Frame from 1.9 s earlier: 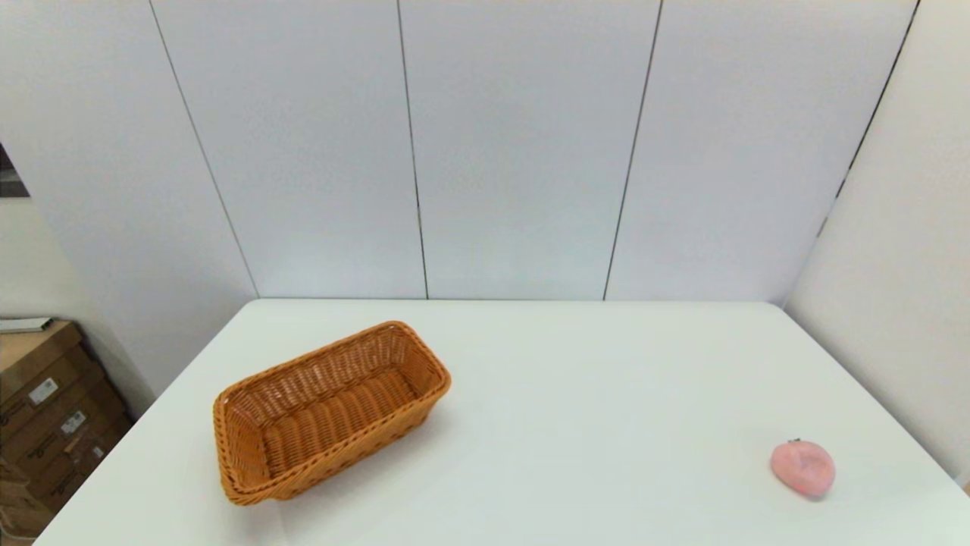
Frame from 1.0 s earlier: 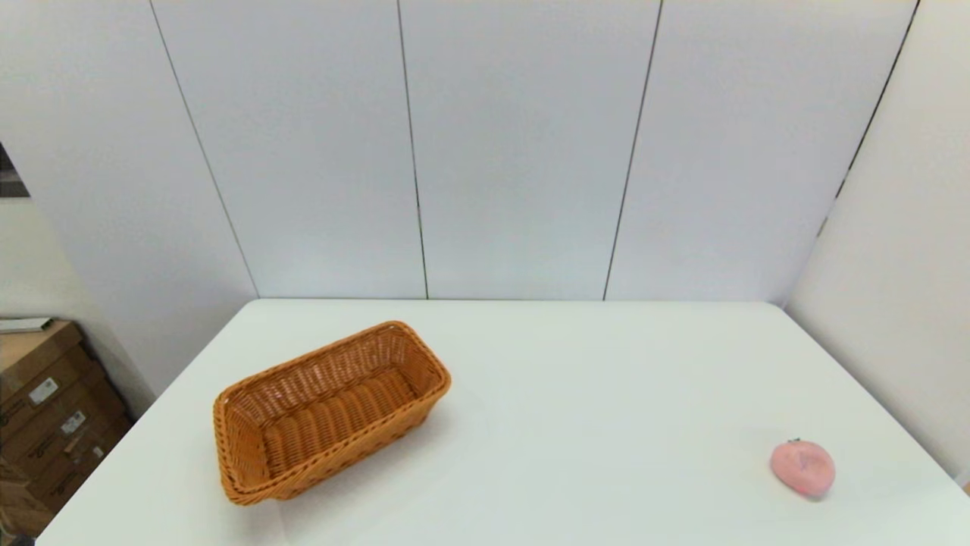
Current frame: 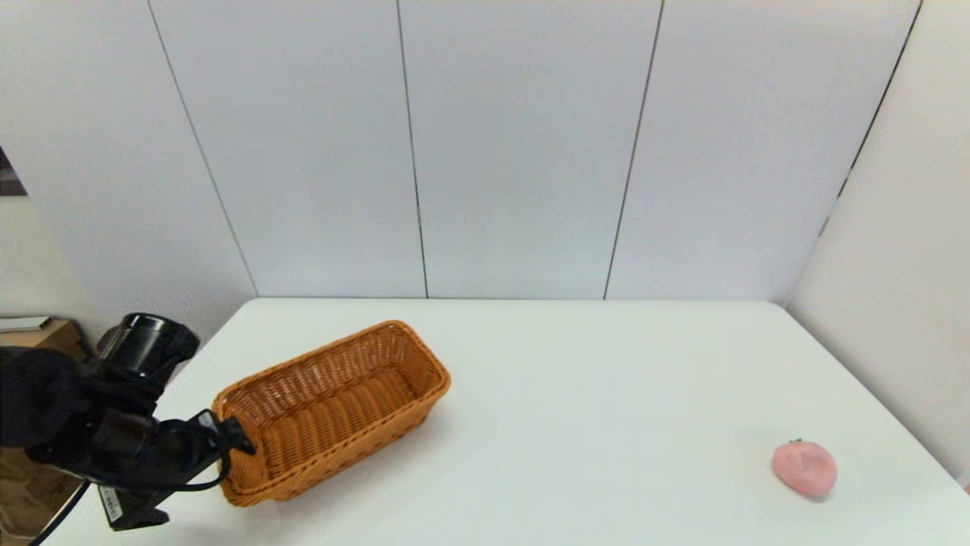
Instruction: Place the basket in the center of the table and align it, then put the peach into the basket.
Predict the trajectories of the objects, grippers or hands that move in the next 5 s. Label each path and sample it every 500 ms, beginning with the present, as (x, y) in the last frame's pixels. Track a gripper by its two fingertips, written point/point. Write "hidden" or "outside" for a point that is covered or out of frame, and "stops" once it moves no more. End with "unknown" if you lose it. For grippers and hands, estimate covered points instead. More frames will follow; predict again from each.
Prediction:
brown wicker basket: (330, 411) (330, 411) (331, 407) (335, 388) (361, 348) (454, 356) (511, 403) (555, 443) (570, 466) (566, 472) (563, 476)
robot's left gripper: (160, 516)/(244, 451) (206, 494)/(277, 435) (234, 473)/(266, 446) (251, 443)/(258, 436) (271, 390)/(278, 383) (342, 387)/(349, 381) (401, 414)/(409, 410) (442, 454)/(451, 451) (453, 464)/(462, 461) (450, 474)/(458, 471) (449, 474)/(457, 472)

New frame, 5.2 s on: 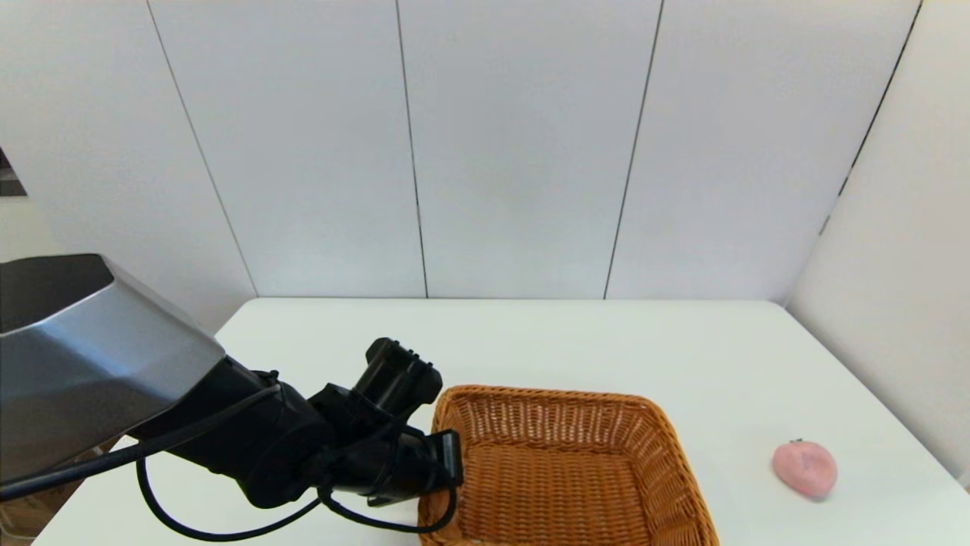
robot's left gripper: (449, 475)/(457, 473) (448, 476)/(457, 474) (445, 477)/(463, 472) (429, 471)/(477, 455) (363, 356)/(422, 332) (56, 291)/(110, 269) outside outside outside stops
robot's right gripper: outside outside outside outside outside outside outside outside outside (875, 476)/outside (771, 437)/(856, 440)

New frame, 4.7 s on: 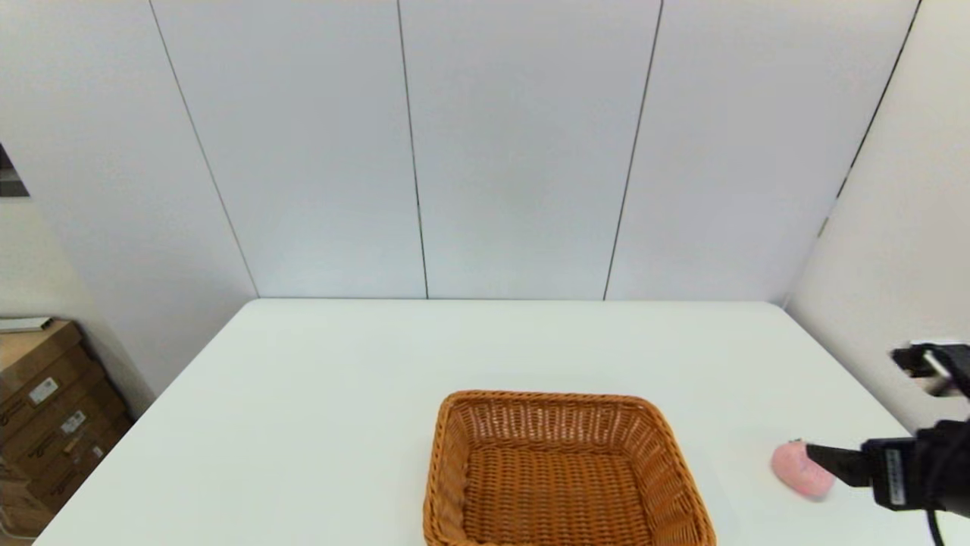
pink peach: (803, 469) (803, 469) (809, 469) (816, 470) (764, 465) (698, 458) (632, 451) (594, 463) (561, 477) stops
robot's right gripper: (818, 452)/(914, 449) (776, 438)/(859, 445) (788, 459)/(863, 467) (821, 460)/(828, 461) (813, 427)/(816, 427) (698, 378)/(700, 377) (623, 436)/(630, 431) (605, 427)/(651, 404) (697, 350)/(774, 338) (967, 389)/outside outside

